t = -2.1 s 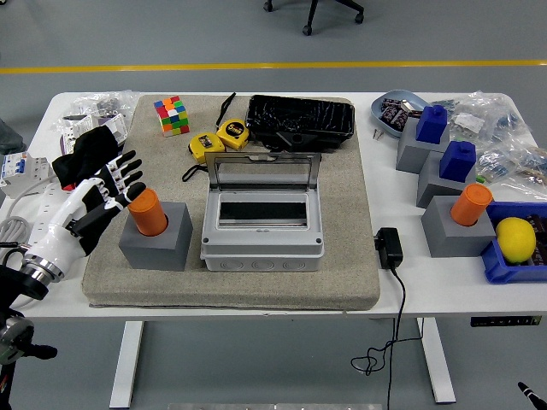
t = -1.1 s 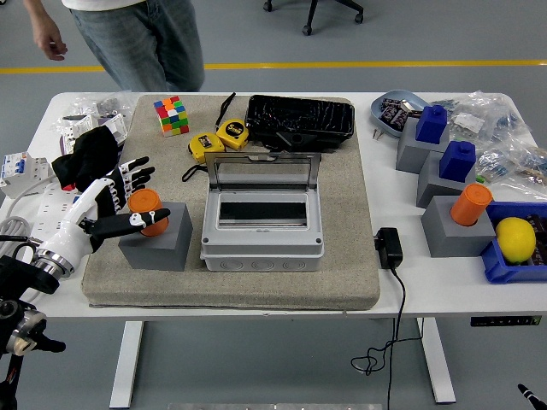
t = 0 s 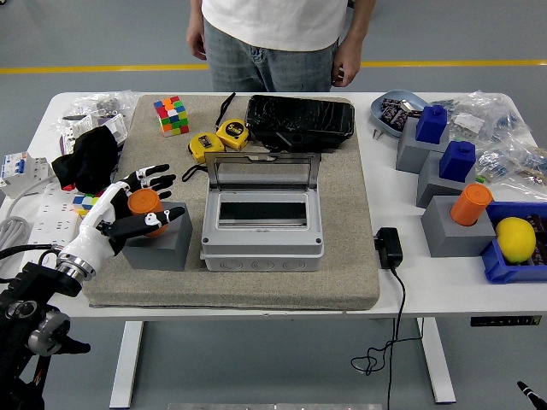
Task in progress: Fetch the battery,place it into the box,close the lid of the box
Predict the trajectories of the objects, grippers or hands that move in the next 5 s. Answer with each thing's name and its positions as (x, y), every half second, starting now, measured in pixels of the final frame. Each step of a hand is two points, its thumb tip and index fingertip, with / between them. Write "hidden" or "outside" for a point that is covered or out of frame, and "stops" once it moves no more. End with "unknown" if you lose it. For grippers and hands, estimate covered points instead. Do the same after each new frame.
orange cylindrical battery: (149, 212) (149, 212) (148, 212) (147, 211) (134, 214) (129, 212) (121, 186) (162, 179) (236, 195) (276, 208) (292, 203)
gray block with round socket: (156, 236) (156, 236) (156, 236) (156, 236) (150, 244) (144, 245) stops
left robot hand: (184, 210)/(168, 167) (183, 208)/(169, 175) (182, 208)/(168, 178) (180, 205)/(162, 186) (176, 199)/(149, 192) (172, 189)/(144, 187) (170, 165)/(140, 163) (219, 173)/(184, 154) (301, 209)/(260, 162) (340, 225)/(303, 175) (351, 218)/(319, 174)
human hand on the left: (204, 55)/(206, 58) (188, 67)/(192, 70) (182, 74)/(191, 77) (181, 76)/(190, 78) (179, 76)/(188, 78) (180, 77)/(189, 79) (180, 77)/(189, 80) (180, 77)/(190, 80) (180, 77)/(190, 80) (180, 78)/(188, 81) (174, 73)/(183, 77)
human hand on the right: (334, 79)/(335, 85) (327, 71)/(327, 78) (320, 75)/(322, 81) (319, 78)/(320, 84) (319, 80)/(320, 86) (319, 80)/(321, 86) (320, 80)/(322, 87) (321, 79)/(323, 86) (323, 77)/(324, 84) (320, 69)/(321, 75) (288, 92)/(288, 102)

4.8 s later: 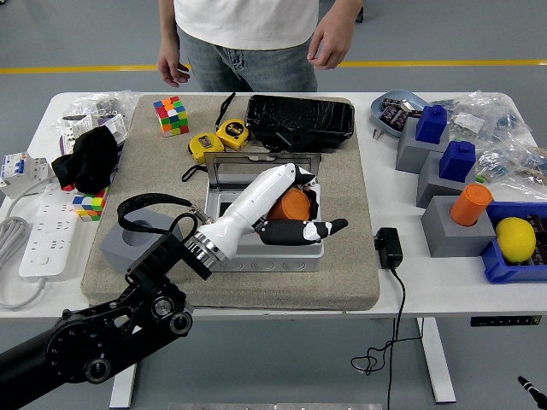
orange cylindrical battery: (286, 208) (301, 197) (289, 196) (286, 202) (288, 202) (285, 212) (258, 213) (256, 214) (257, 214) (266, 213) (282, 221)
left robot hand: (346, 223)/(313, 178) (358, 210)/(327, 167) (343, 207)/(315, 167) (336, 217)/(312, 176) (337, 220)/(315, 178) (333, 237)/(313, 189) (346, 243)/(344, 190) (364, 222)/(359, 184) (283, 78)/(317, 70) (237, 42)/(261, 45) (281, 108)/(273, 87)
human hand on the left: (179, 78)/(187, 81) (168, 66)/(177, 71) (180, 59)/(188, 62) (176, 61)/(185, 65) (176, 62)/(185, 67) (176, 62)/(185, 67) (176, 62)/(185, 67) (176, 62)/(185, 67) (181, 50)/(189, 54) (190, 43)/(195, 47) (184, 59)/(191, 63)
human hand on the right: (309, 58)/(311, 64) (256, 143)/(254, 159) (262, 145)/(262, 160) (261, 142)/(262, 159) (261, 142)/(262, 160) (261, 143)/(263, 171) (261, 142)/(263, 168) (262, 137)/(263, 155) (322, 186)/(320, 211) (283, 214)/(275, 236) (299, 138)/(301, 151)

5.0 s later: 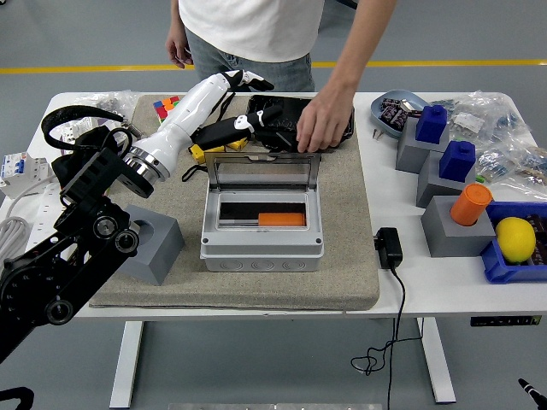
transparent hinged box lid: (263, 171) (263, 171) (263, 171) (264, 182) (268, 200) (268, 212) stops
left robot hand: (281, 108)/(273, 87) (277, 162)/(256, 121) (275, 190)/(256, 149) (284, 216)/(266, 172) (296, 242)/(282, 192) (306, 221)/(296, 175) (199, 99)/(214, 83) (46, 68)/(80, 63) (13, 91)/(35, 87) (41, 106)/(60, 105) (51, 108)/(71, 109)
right robot hand: (520, 380)/(545, 384) (520, 378)/(545, 382) (520, 378)/(545, 383) (521, 379)/(545, 384) (521, 380)/(545, 384) (521, 378)/(545, 382) (517, 378)/(545, 382) (511, 380)/(545, 385) (508, 399)/(545, 405) (512, 405)/(545, 408) (512, 406)/(545, 408)
human hand on the right: (299, 138)/(301, 151) (256, 152)/(256, 179) (256, 152)/(256, 179) (255, 147)/(257, 179) (254, 145)/(257, 179) (254, 145)/(257, 179) (118, 73)/(126, 90) outside outside outside outside

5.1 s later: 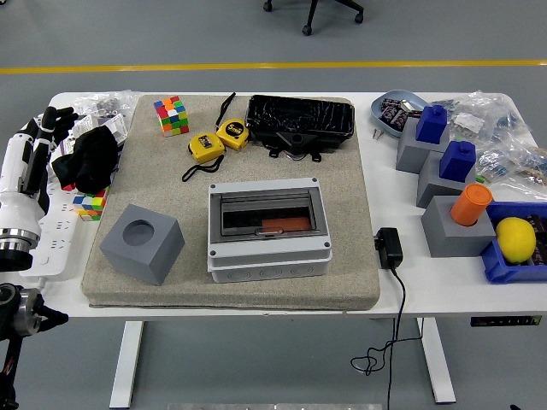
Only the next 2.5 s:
left robot hand: (51, 108)/(72, 109) (34, 101)/(61, 109) (36, 96)/(63, 105) (31, 91)/(57, 98) (31, 90)/(54, 92) (40, 93)/(57, 93)
right robot hand: (511, 406)/(545, 408) (512, 403)/(545, 408) (511, 397)/(545, 403) (509, 394)/(545, 400) stops

